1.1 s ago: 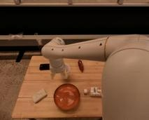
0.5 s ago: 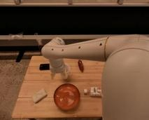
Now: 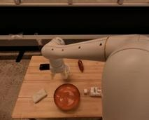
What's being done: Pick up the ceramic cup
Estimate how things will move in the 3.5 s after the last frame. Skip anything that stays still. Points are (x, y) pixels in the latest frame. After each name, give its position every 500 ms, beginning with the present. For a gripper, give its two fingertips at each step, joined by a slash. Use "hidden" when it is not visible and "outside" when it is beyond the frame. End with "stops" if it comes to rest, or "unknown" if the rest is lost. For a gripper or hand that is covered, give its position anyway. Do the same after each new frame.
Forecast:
white ceramic cup: (64, 71) (64, 71) (64, 71) (64, 71) (64, 71) (64, 71) (64, 70) (63, 67)
robot's right gripper: (52, 79)/(67, 77) (52, 79)/(67, 77) (52, 79)/(67, 77) (50, 75)/(64, 73) (52, 73)/(64, 70) (54, 75)/(65, 73) (58, 73)/(61, 72) (57, 68)/(58, 68)

